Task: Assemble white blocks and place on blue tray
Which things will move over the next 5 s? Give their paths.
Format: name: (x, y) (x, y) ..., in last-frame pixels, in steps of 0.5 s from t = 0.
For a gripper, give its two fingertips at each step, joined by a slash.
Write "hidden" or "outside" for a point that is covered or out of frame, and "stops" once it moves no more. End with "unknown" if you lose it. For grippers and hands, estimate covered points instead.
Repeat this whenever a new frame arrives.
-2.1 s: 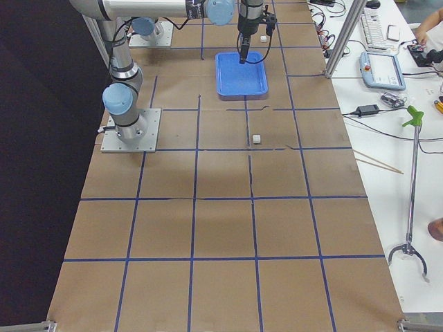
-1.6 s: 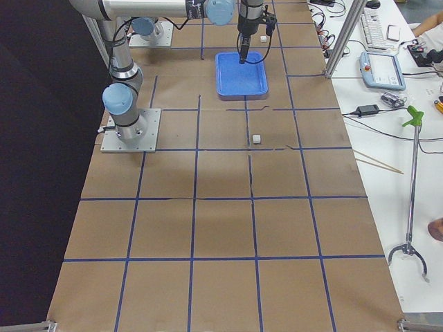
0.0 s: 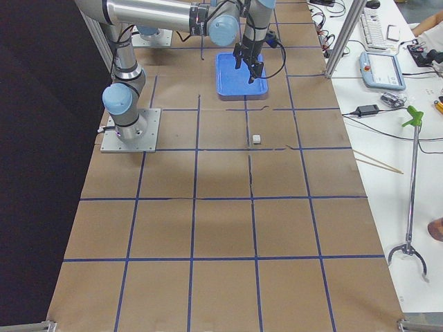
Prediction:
white block: (256, 139) (256, 139) (256, 139) (256, 139) (256, 139) (256, 139) (256, 139) (256, 139) (256, 139) (256, 136) (256, 125)
white block: hidden hidden hidden hidden (261, 39) (253, 47) (244, 56) (244, 59) (247, 63) (249, 66) hidden
robot's left gripper: (254, 4)/(257, 11) (264, 29)/(267, 35) (265, 35)/(268, 42) (265, 38)/(266, 41) (265, 36)/(266, 39) (260, 45)/(259, 48) (249, 55)/(247, 58) (247, 59)/(243, 61) (252, 64)/(247, 66) (251, 69)/(245, 70) (248, 71)/(240, 72)
robot's right gripper: (239, 75)/(253, 88) (247, 101)/(266, 109) (255, 118)/(275, 119) (256, 131)/(276, 130) (252, 137)/(271, 137) (247, 138)/(265, 138) (248, 139)/(264, 138) (251, 139)/(263, 138) (252, 140)/(262, 139) (253, 140)/(261, 139) (258, 136)/(265, 136)

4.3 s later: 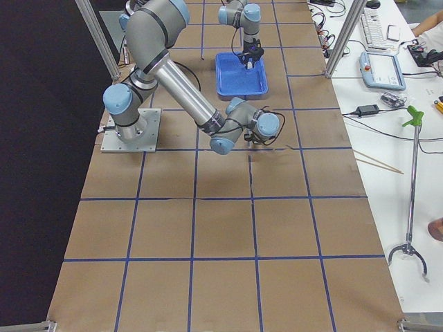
white block: (256, 139) (256, 128) (256, 118) (255, 107) (255, 104) (254, 103) (252, 99) (251, 92) (250, 79) (249, 69) (248, 70)
robot's left gripper: (252, 68)/(246, 69) (247, 71)/(242, 72) (250, 70)/(238, 72) (248, 70)/(236, 72) (247, 69)/(233, 72) (249, 64)/(234, 67) (249, 38)/(234, 43) outside/(227, 3) outside outside outside
robot's right gripper: (253, 140)/(261, 139) (256, 139)/(263, 138) (259, 126)/(266, 126) (253, 108)/(260, 107) (251, 103)/(258, 103) (251, 102)/(258, 102) (250, 100)/(258, 100) (246, 93)/(254, 93) (246, 77)/(253, 77) (246, 67)/(252, 67) (245, 69)/(251, 69)

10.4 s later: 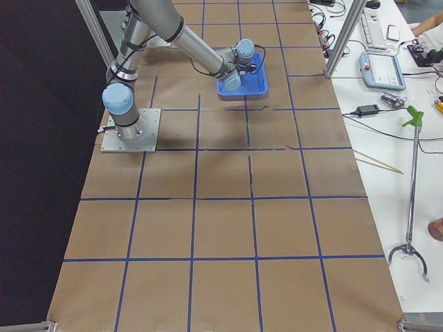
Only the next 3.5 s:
robot's right gripper: (239, 72)/(245, 72) (238, 72)/(245, 72) (236, 71)/(250, 71) (242, 68)/(258, 69) (246, 66)/(262, 72) (249, 64)/(263, 74) (247, 57)/(255, 71) (241, 45)/(241, 60)

